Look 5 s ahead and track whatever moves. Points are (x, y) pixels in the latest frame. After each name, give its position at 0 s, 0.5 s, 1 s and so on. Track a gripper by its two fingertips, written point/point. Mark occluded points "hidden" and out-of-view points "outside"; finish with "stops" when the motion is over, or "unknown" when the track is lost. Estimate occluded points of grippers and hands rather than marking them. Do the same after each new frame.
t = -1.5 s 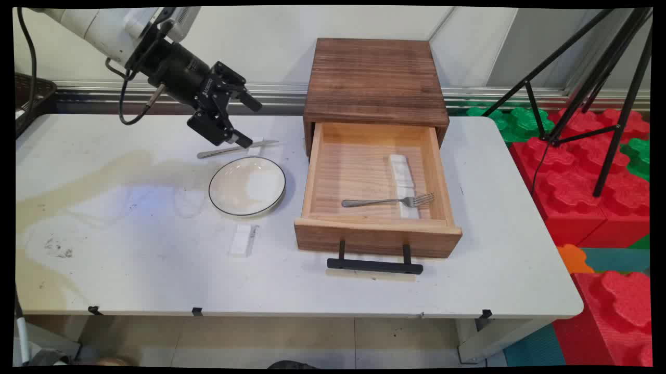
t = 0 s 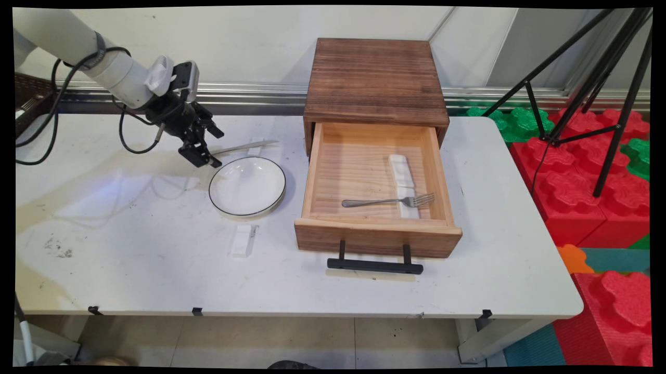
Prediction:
silver table knife: (237, 149) (237, 149) (237, 149) (237, 149) (237, 148) (237, 146) (236, 144) (234, 140) (227, 130) (232, 117) (257, 107)
black robot gripper: (219, 165)/(222, 135) (221, 155)/(220, 126) (224, 152)/(223, 124) (229, 153)/(227, 127) (233, 156)/(232, 132) (236, 150)/(236, 141) (235, 148)/(236, 141) (232, 145)/(234, 138) (224, 135)/(227, 129) (228, 124)/(232, 117) (251, 114)/(256, 107)

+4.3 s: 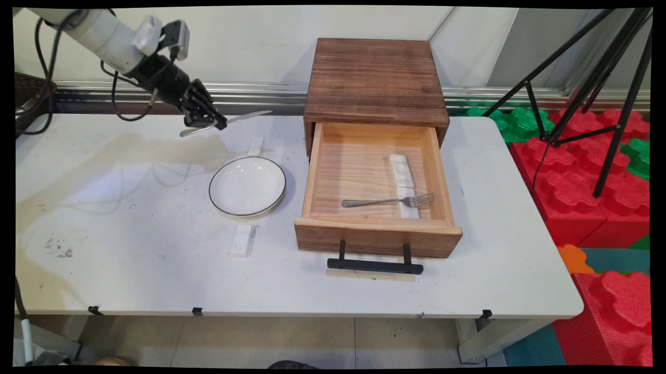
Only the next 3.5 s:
silver table knife: (226, 122) (245, 109) (282, 103) (324, 111) (360, 128) (380, 145) (383, 153) (381, 161)
black robot gripper: (222, 128)/(226, 122) (240, 116)/(245, 109) (276, 111)/(280, 104) (317, 120)/(322, 112) (353, 136)/(357, 129) (375, 153)/(379, 145) (380, 159)/(382, 152) (376, 167)/(378, 159)

